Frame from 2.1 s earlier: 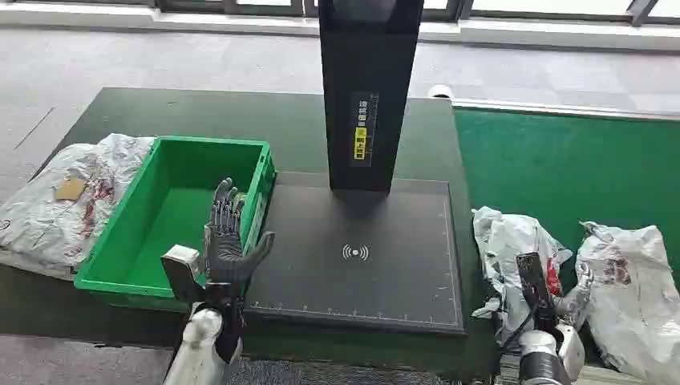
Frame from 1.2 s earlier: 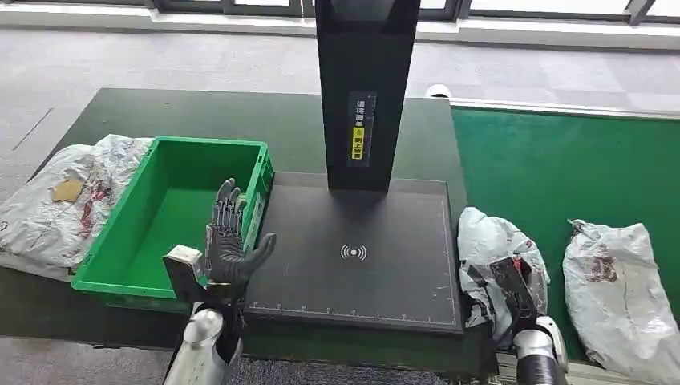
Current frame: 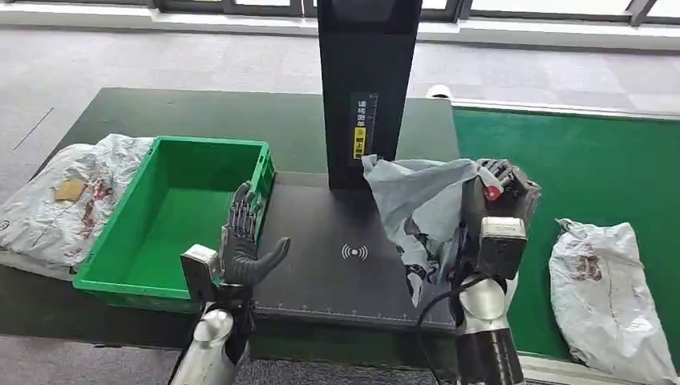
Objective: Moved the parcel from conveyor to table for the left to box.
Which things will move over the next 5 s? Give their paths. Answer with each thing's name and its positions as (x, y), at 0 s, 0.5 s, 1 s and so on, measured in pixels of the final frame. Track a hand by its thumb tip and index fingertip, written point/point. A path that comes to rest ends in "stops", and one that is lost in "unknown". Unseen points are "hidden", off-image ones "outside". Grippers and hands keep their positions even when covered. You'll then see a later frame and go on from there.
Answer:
small grey parcel with red print: (432, 216) (374, 231) (380, 233) (384, 233) (388, 234) (392, 234) (396, 236) (395, 237) (391, 238) (375, 229) (264, 167)
long grey parcel with dark red smudge: (608, 296) (601, 296) (595, 296) (589, 296) (583, 296) (577, 295) (571, 295) (564, 294) (558, 294) (551, 293) (543, 292)
left robot hand: (286, 240)/(248, 184) (295, 244)/(260, 187) (292, 239)/(254, 185) (289, 238)/(249, 182) (286, 236)/(243, 180) (373, 233)/(346, 154) (389, 233)/(370, 180) (384, 235)/(360, 196) (377, 238)/(357, 213) (363, 214)/(349, 191) (262, 149)/(238, 118)
right robot hand: (473, 182)/(486, 163) (368, 196)/(380, 179) (367, 200)/(378, 174) (426, 200)/(452, 161) (486, 201)/(526, 147) (602, 221)/(653, 206) (622, 217)/(678, 222) (628, 216)/(678, 227) (635, 218)/(678, 233) (641, 222)/(678, 241) (646, 227)/(678, 249)

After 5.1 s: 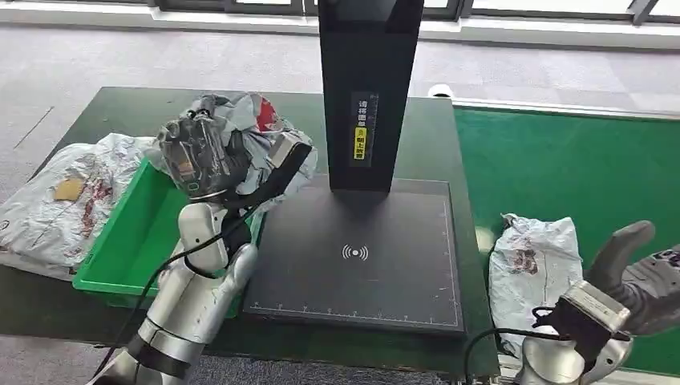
small grey parcel with red print: (237, 152) (175, 144) (169, 173) (194, 186) (193, 185) (193, 186) stops
long grey parcel with dark red smudge: (542, 291) (534, 290) (531, 290) (528, 289) (525, 288) (523, 286) (520, 285) (518, 284) (516, 282) (514, 279) (504, 270)
left robot hand: (238, 134)/(210, 101) (146, 119)/(109, 87) (171, 148)/(141, 128) (197, 169)/(171, 145) (204, 175)/(171, 141) (214, 175)/(171, 135) (223, 175)/(163, 125) (216, 171)/(136, 114) (210, 168)/(114, 107) (207, 170)/(111, 108) (214, 173)/(121, 110)
right robot hand: (647, 228)/(678, 251) (656, 235)/(678, 263) (653, 239)/(678, 266) (652, 239)/(678, 267) (652, 239)/(678, 267) (640, 241)/(678, 265) (610, 249)/(673, 263) (586, 267)/(644, 277) (557, 280)/(609, 284) (513, 274)/(549, 264) (493, 268)/(520, 256)

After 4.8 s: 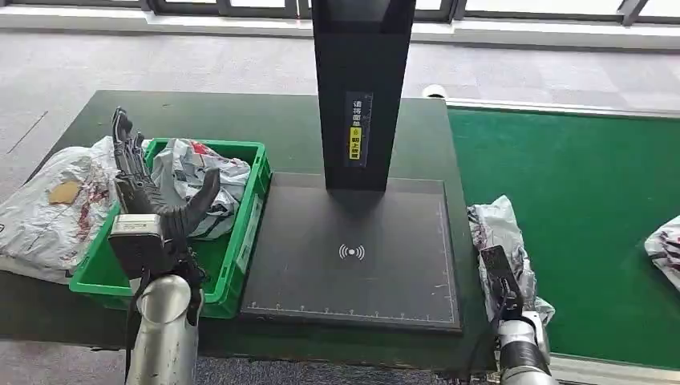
long grey parcel with dark red smudge: (506, 271) (501, 267) (499, 265) (499, 264) (499, 231) (498, 198) (368, 212) (356, 228) (354, 241) (364, 250) (371, 255)
large grey parcel with black and red print: (670, 259) (669, 261) (668, 262) (666, 264) (665, 264) (664, 265) (662, 266) (660, 267) (658, 268) stops
left robot hand: (214, 172)/(120, 110) (216, 173)/(123, 110) (215, 174)/(122, 112) (211, 175)/(117, 114) (210, 178)/(116, 116) (208, 181)/(116, 119) (218, 183)/(129, 122) (226, 184)/(143, 124) (238, 183)/(157, 123) (235, 182)/(152, 122) (241, 183)/(160, 121)
right robot hand: (494, 269)/(524, 256) (491, 266)/(514, 255) (489, 264)/(509, 253) (488, 263)/(508, 252) (506, 239)/(528, 229) (525, 215)/(548, 205) (407, 207)/(422, 191) (382, 215)/(400, 207) (386, 225)/(403, 204) (410, 234)/(443, 196) (488, 254)/(548, 201)

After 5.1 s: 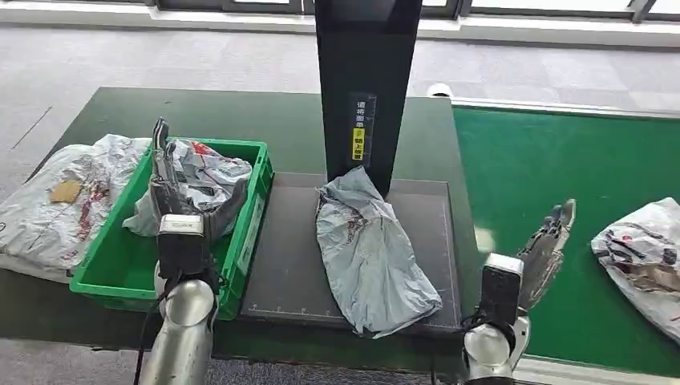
long grey parcel with dark red smudge: (372, 256) (372, 256) (372, 256) (372, 256) (373, 257) (370, 261) (363, 258) (352, 257) (319, 226) (269, 176) (125, 128)
large grey parcel with black and red print: (652, 270) (650, 271) (647, 271) (645, 272) (642, 272) (638, 274) (634, 275) (630, 275) (627, 275) (623, 275) (619, 274)
left robot hand: (242, 183)/(163, 120) (267, 185)/(192, 115) (380, 228)/(369, 152) (404, 263)/(411, 199) (405, 265)/(412, 205) (396, 292)/(407, 250) (387, 295)/(396, 265) (382, 289)/(391, 264) (355, 248)/(355, 221) (313, 183)/(301, 152) (183, 124)/(148, 98)
right robot hand: (507, 258)/(572, 202) (597, 257)/(651, 217) (653, 292)/(678, 285) (672, 261)/(678, 287) (672, 253)/(678, 287) (670, 244)/(678, 283) (664, 238)/(678, 279) (662, 237)/(678, 277) (664, 236)/(678, 277) (666, 237)/(678, 277) (668, 239)/(678, 279)

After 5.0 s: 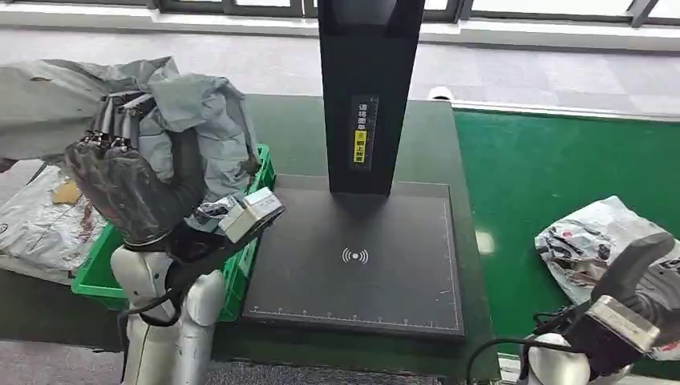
long grey parcel with dark red smudge: (125, 128) (115, 165) (138, 194) (144, 198) (148, 201) (151, 203) (153, 206) (157, 212) (161, 217) stops
large grey parcel with black and red print: (619, 274) (615, 274) (611, 274) (606, 274) (602, 274) (598, 274) (595, 274) (590, 274) (586, 276) (580, 273) (568, 249)
left robot hand: (183, 124)/(148, 98) (172, 145)/(155, 124) (191, 172)/(166, 154) (195, 178)/(154, 136) (194, 168)/(125, 118) (152, 170)/(71, 120) (117, 209)/(17, 149) (92, 215)/(0, 170) (99, 187)/(0, 169) (126, 165)/(0, 164) (128, 169)/(0, 168)
right robot hand: (668, 239)/(678, 279) (676, 241)/(678, 283) (677, 245)/(678, 285) (655, 238)/(678, 265) (618, 221)/(678, 238) (614, 221)/(678, 238) (608, 239)/(671, 243) (573, 255)/(626, 257) (553, 261)/(594, 274) (549, 258)/(588, 275) (552, 242)/(593, 236)

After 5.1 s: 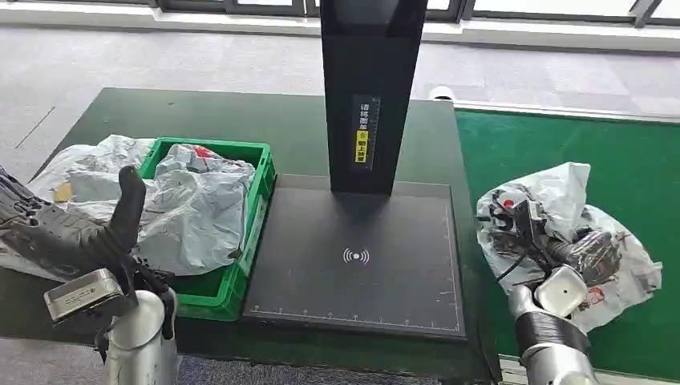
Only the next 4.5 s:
large grey parcel with black and red print: (565, 245) (454, 212) (425, 216) (396, 220) (387, 224) (391, 229) (395, 234) (396, 238) stops
left robot hand: (129, 170)/(0, 169) (139, 171)/(3, 150) (144, 172)/(9, 149) (148, 172)/(15, 147) (159, 173)/(27, 143) (175, 175)/(45, 137) (190, 177)/(62, 130) (309, 233)/(283, 162) (355, 256)/(366, 195) (355, 251)/(357, 216)
right robot hand: (552, 238)/(594, 228) (497, 240)/(526, 208) (462, 231)/(485, 203) (427, 221)/(444, 198) (411, 218)/(427, 198) (407, 221)/(426, 203) (402, 223)/(424, 208) stops

